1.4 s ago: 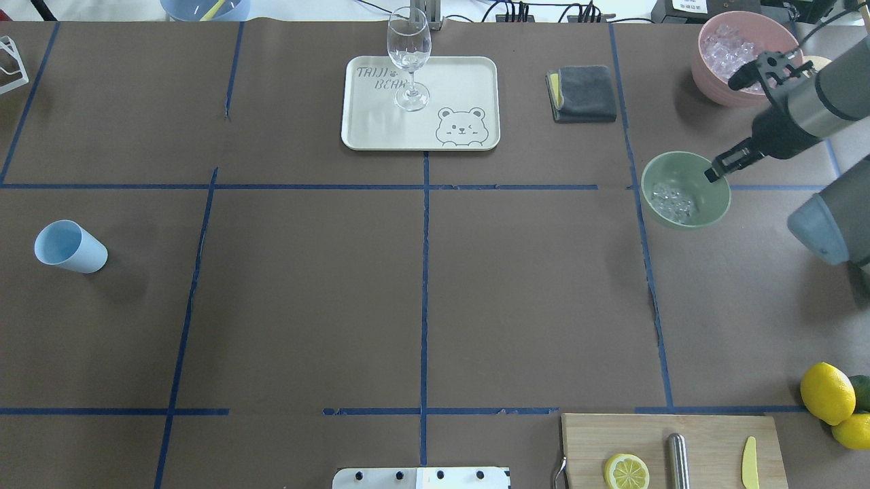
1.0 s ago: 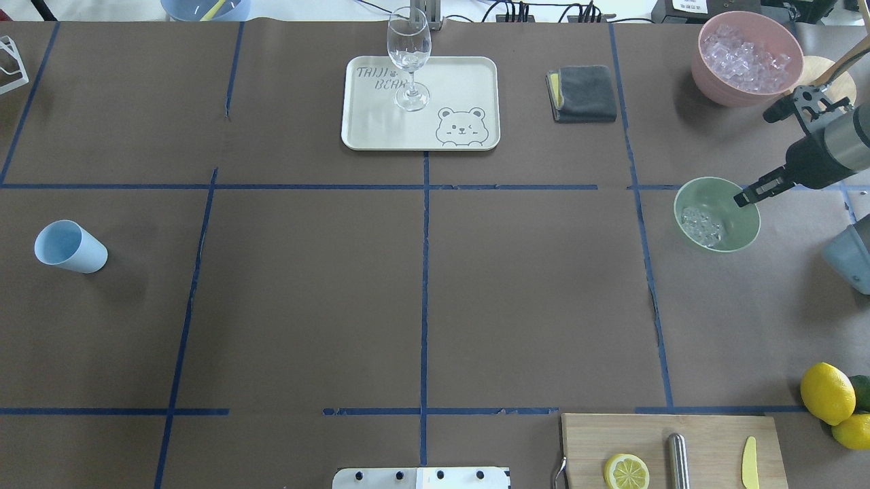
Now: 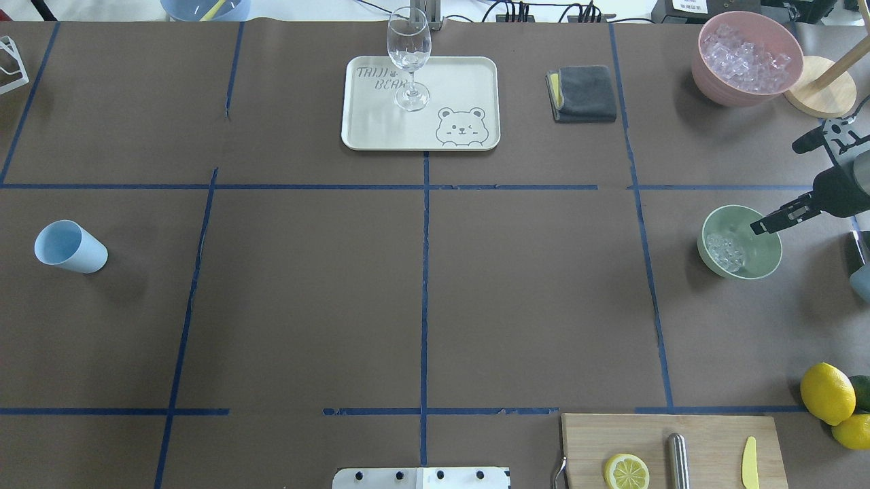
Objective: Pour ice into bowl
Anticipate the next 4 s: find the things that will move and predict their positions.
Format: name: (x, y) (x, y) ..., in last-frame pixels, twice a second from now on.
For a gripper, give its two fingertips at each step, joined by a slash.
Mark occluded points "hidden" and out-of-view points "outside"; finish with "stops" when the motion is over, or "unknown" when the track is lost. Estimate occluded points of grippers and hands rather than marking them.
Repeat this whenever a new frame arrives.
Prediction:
robot's right gripper: (760, 220)/(786, 207) (857, 176)/outside outside outside outside outside stops

